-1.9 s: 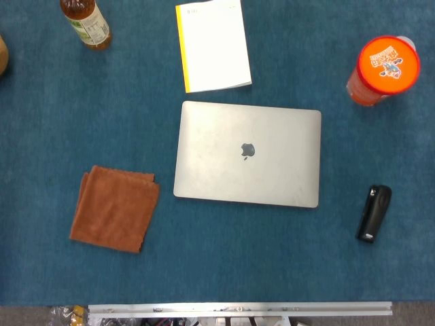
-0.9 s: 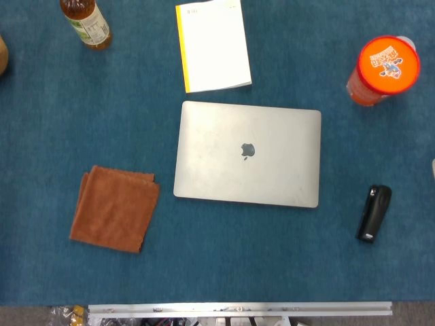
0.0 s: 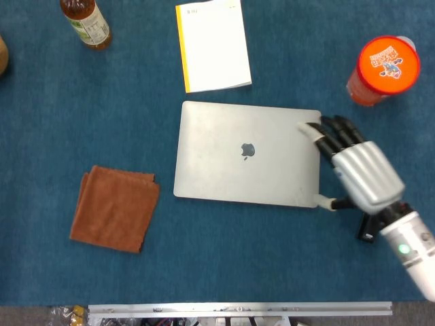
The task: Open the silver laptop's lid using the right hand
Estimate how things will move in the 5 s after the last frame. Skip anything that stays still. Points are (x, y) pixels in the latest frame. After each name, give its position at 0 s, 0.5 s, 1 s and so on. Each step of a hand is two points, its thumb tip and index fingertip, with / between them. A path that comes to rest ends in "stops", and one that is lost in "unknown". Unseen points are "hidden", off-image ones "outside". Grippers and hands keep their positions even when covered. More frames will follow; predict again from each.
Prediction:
silver laptop: (248, 154) (248, 154) (248, 154) (248, 154) (248, 154) (247, 150) (245, 142) (244, 136) stops
white notebook with yellow spine: (213, 45) (213, 45) (213, 45) (213, 45) (213, 45) (213, 45) (215, 41) (216, 37) stops
left robot hand: outside outside outside outside outside outside outside outside (38, 219)/(62, 183) (85, 222)/(114, 191) (127, 221)/(160, 195)
right robot hand: (315, 198)/(299, 125) (267, 211)/(238, 146) (249, 213)/(217, 153) (246, 207)/(215, 149) (244, 205)/(212, 147) (240, 200)/(211, 148) (235, 187)/(209, 145) (232, 173)/(206, 133) (232, 159)/(206, 117) (234, 149)/(206, 105) (236, 142)/(208, 98)

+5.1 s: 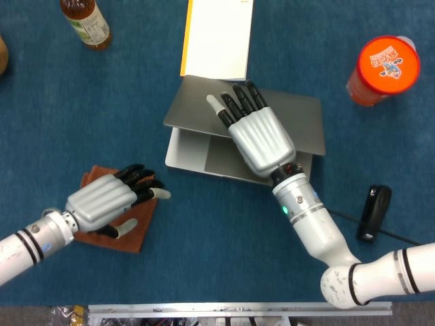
silver laptop: (244, 133) (244, 133) (245, 133) (245, 133) (246, 128) (249, 111) (251, 101) stops
left robot hand: (135, 221)/(169, 195) (151, 213)/(185, 183) (161, 208)/(195, 177) (164, 208)/(197, 176) (164, 208)/(196, 177) (164, 208)/(198, 177) (163, 206)/(196, 174) (145, 187)/(175, 150) (87, 163)/(108, 116) (23, 166)/(31, 112) (1, 177)/(2, 121)
right robot hand: (237, 141)/(208, 96) (238, 138)/(211, 93) (240, 136)/(212, 91) (247, 126)/(221, 81) (274, 91)/(254, 38) (305, 58)/(291, 6) (319, 43)/(309, 0) (333, 50)/(323, 0) (388, 77)/(381, 16) (428, 106)/(426, 40) outside

